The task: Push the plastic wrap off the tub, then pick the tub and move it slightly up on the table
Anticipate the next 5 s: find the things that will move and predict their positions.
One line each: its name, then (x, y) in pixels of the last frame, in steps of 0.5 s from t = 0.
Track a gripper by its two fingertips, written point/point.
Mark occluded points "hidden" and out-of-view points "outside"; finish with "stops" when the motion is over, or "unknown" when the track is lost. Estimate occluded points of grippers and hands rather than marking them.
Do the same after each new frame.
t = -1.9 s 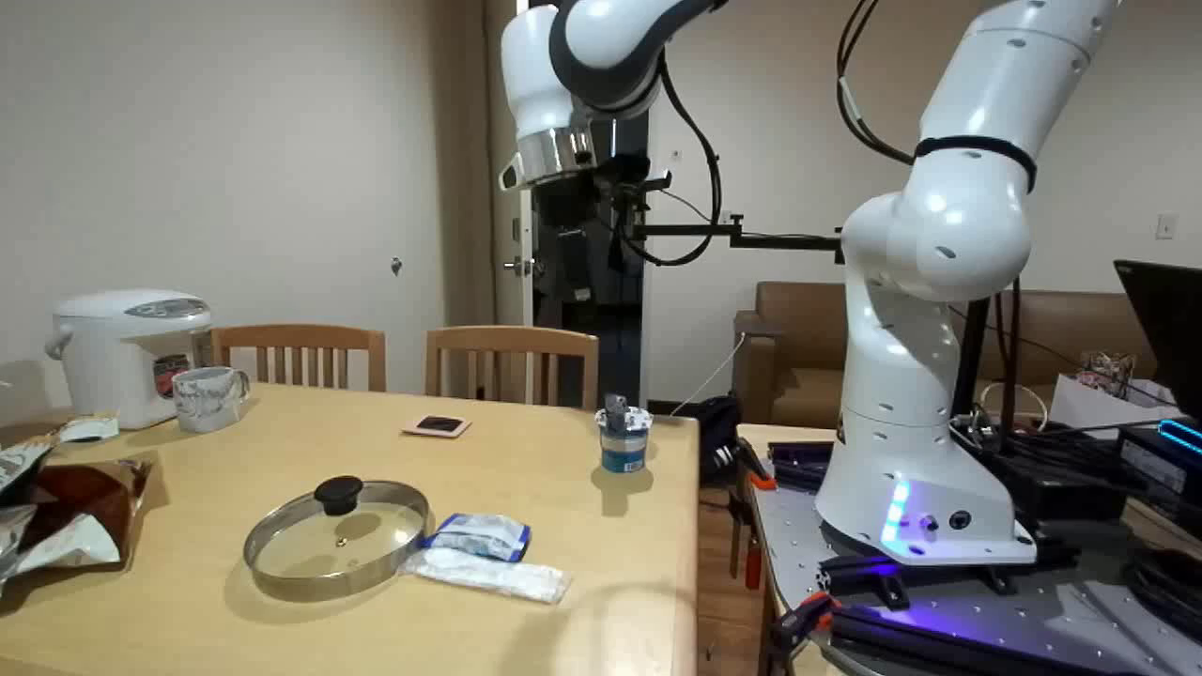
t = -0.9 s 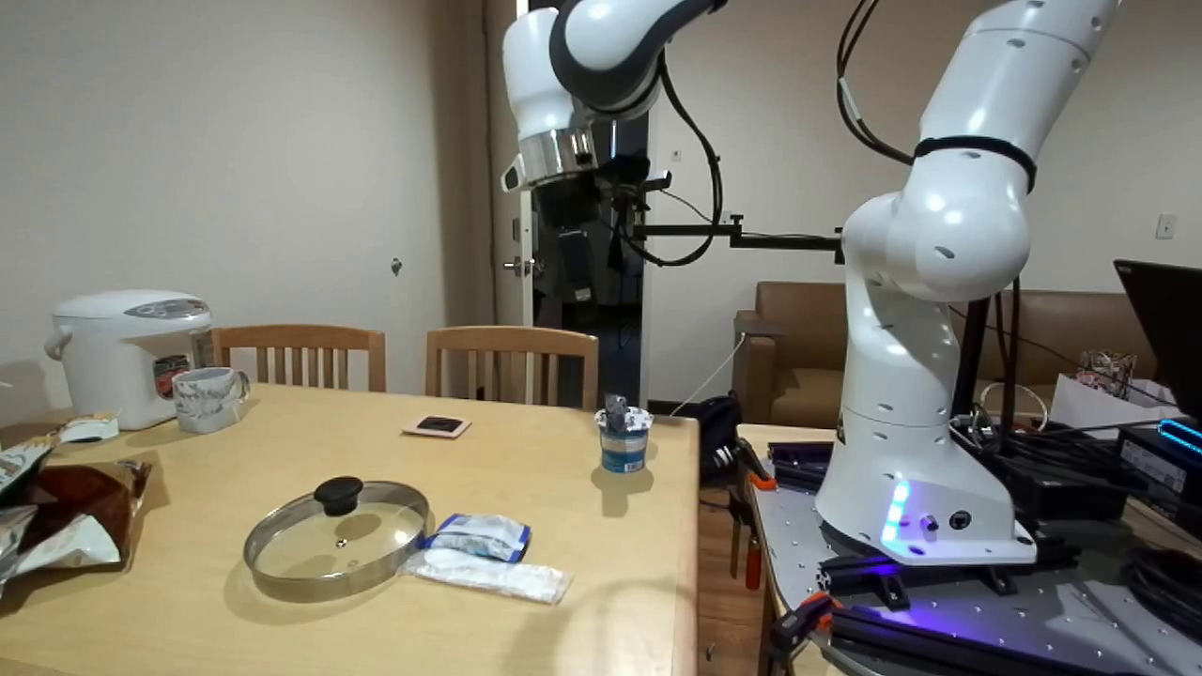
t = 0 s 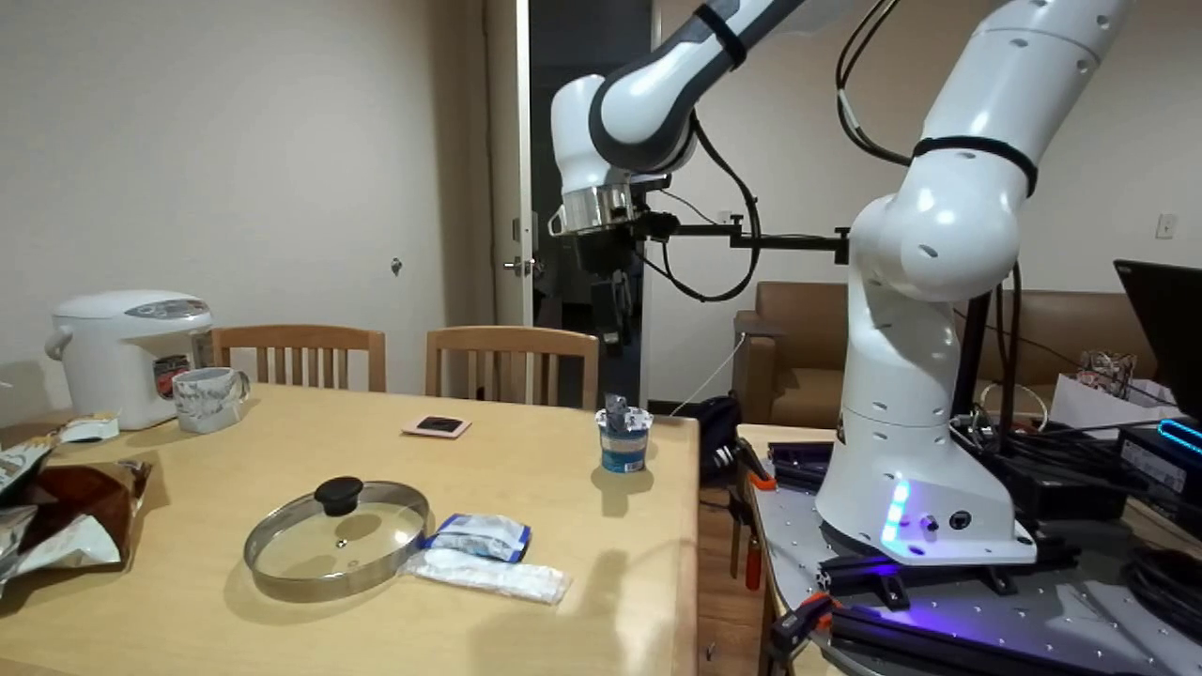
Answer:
gripper: (626, 346)/(617, 360) (638, 348)/(625, 365) (627, 351)/(610, 367) (652, 377)/(632, 394) (658, 392)/(637, 409) (650, 402)/(628, 421) (649, 402)/(628, 421) (654, 402)/(630, 419) (670, 424)/(640, 438) stops

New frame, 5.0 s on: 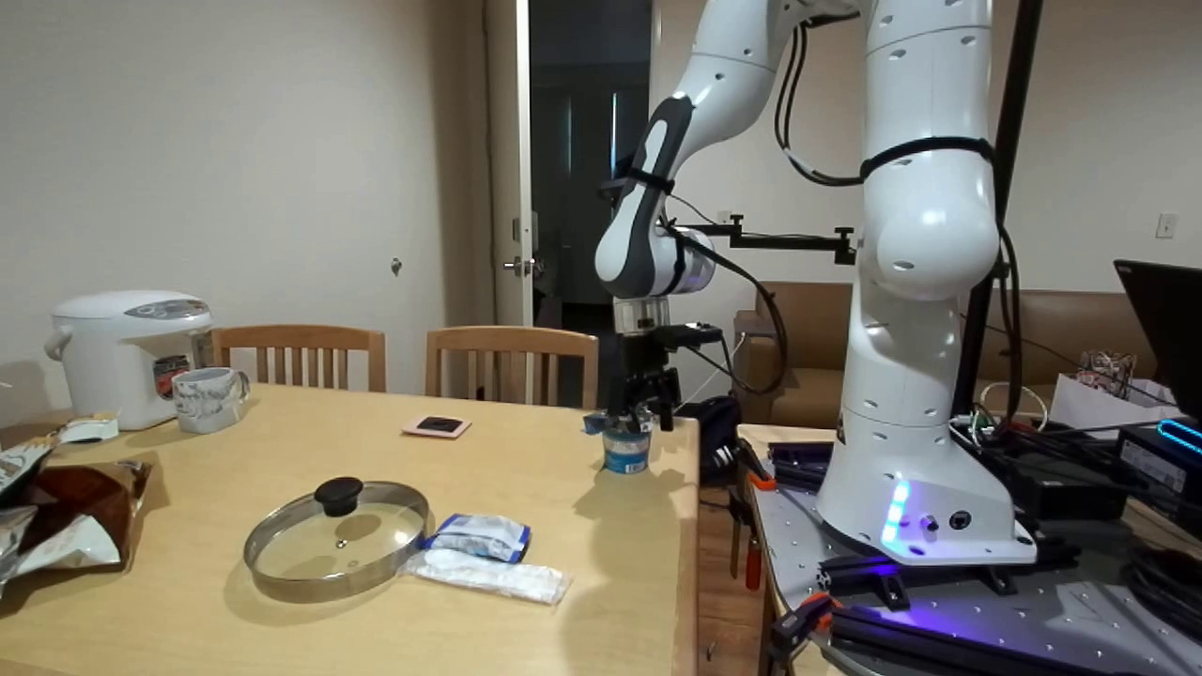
gripper: (667, 431)/(635, 442) (656, 413)/(628, 425) (658, 413)/(629, 425) (658, 398)/(630, 410) (649, 400)/(623, 414) (652, 415)/(622, 429) (658, 435)/(623, 446) (657, 435)/(621, 446) (649, 411)/(614, 424) (645, 392)/(608, 404) (644, 391)/(606, 402)

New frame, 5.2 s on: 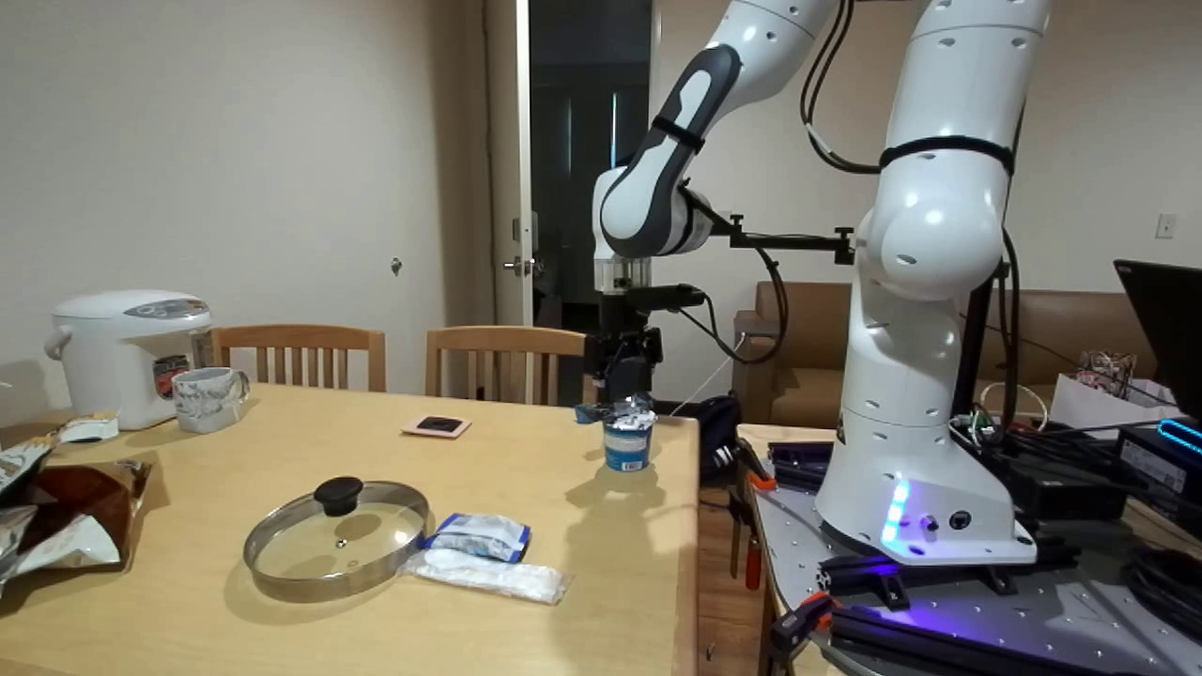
plastic wrapper: (612, 407) (612, 407) (612, 407) (612, 407) (612, 407) (612, 407) (611, 408) (604, 410) (593, 411) (577, 408) (552, 391)
gripper: (644, 391)/(606, 402) (641, 389)/(602, 399) (642, 385)/(603, 394) (655, 388)/(612, 393) (655, 391)/(611, 394) (654, 399)/(608, 406) (643, 399)/(600, 412) (634, 401)/(594, 413) (608, 401)/(589, 406) (576, 391)/(576, 391) (556, 375)/(556, 375)

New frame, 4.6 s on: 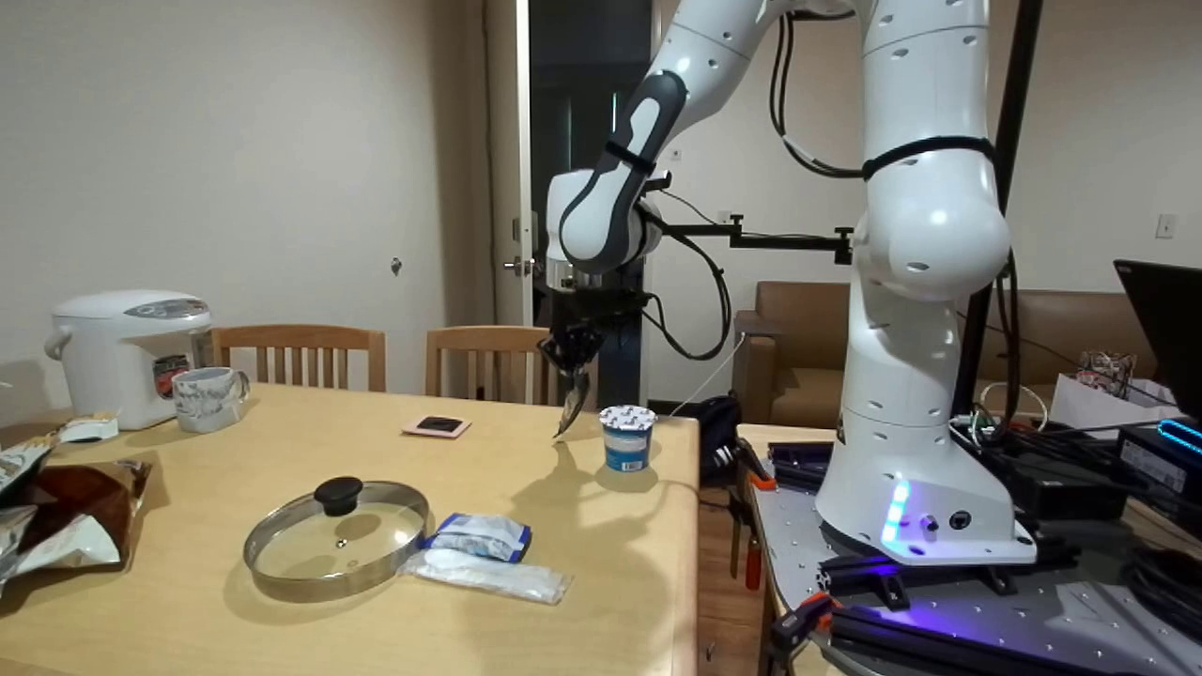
plastic wrapper: (571, 406) (548, 387) (507, 372) (487, 392) (488, 418) (505, 436) stops
gripper: (572, 388)/(572, 388) (551, 371)/(550, 371) (511, 353)/(510, 353) (476, 363)/(476, 363) (489, 403)/(489, 403) (514, 415)/(513, 417) (527, 396)/(517, 409) (555, 380)/(535, 401) (582, 392)/(557, 413) (598, 403)/(566, 424) (623, 406)/(586, 427)

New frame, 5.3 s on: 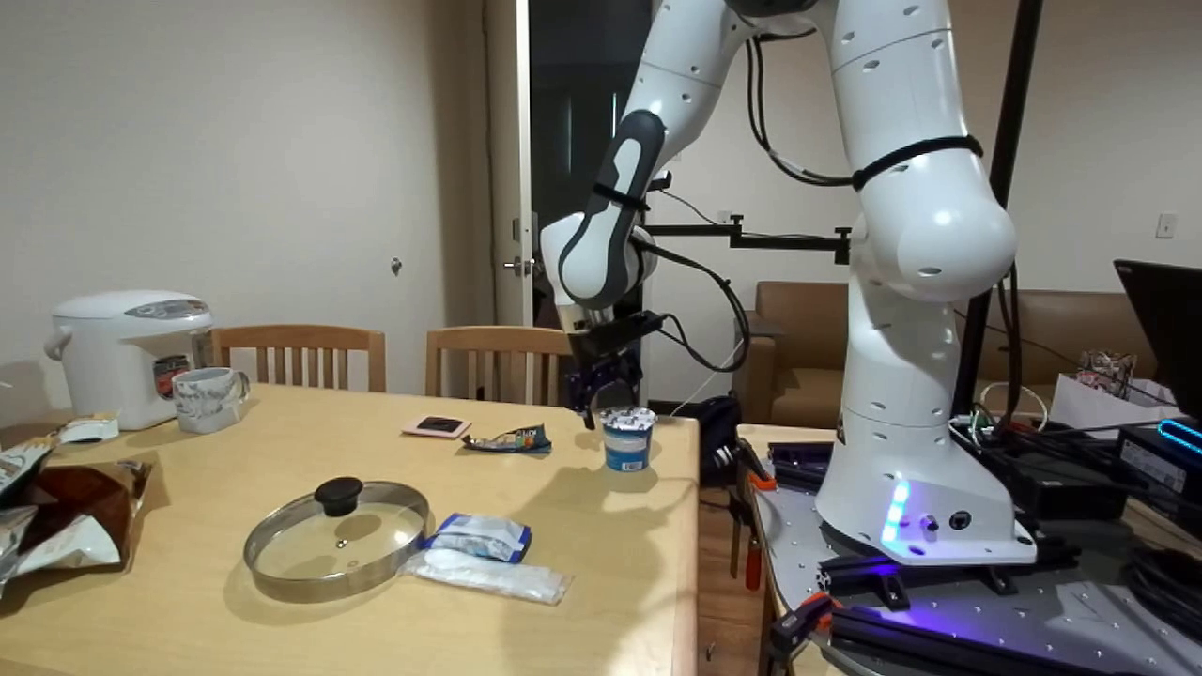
blue and white tub: (627, 438) (627, 438) (627, 441) (627, 444) (628, 444) (628, 436) (610, 417) (572, 396) (550, 393) (540, 388) (526, 378)
gripper: (631, 406)/(593, 427) (635, 409)/(596, 429) (640, 414)/(601, 435) (641, 417)/(601, 438) (633, 420)/(602, 435) (626, 424)/(606, 434) (598, 414)/(587, 419) (548, 390)/(545, 391) (522, 387)/(520, 389) (517, 384)/(515, 386) (510, 373)/(509, 375)

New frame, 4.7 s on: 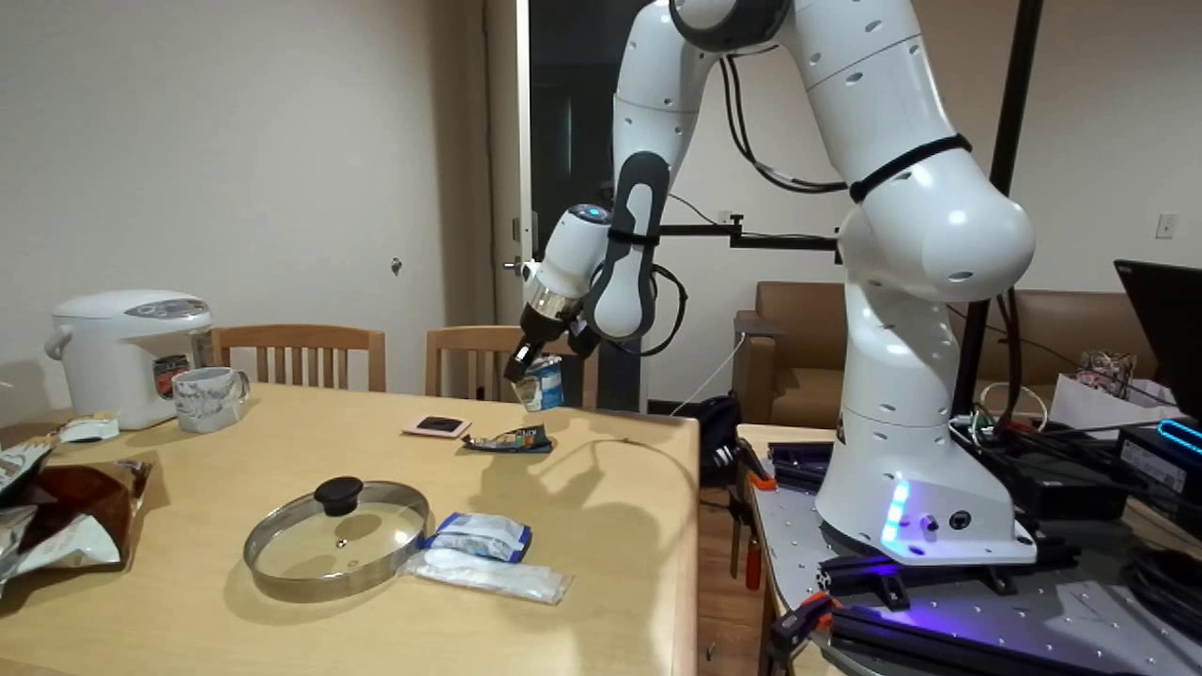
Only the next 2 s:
blue and white tub: (539, 385) (514, 373) (492, 395) (471, 419) (471, 419)
gripper: (516, 379)/(515, 381) (492, 366)/(491, 368) (488, 367)/(481, 378) (516, 378)/(501, 399) (577, 389)/(560, 412)

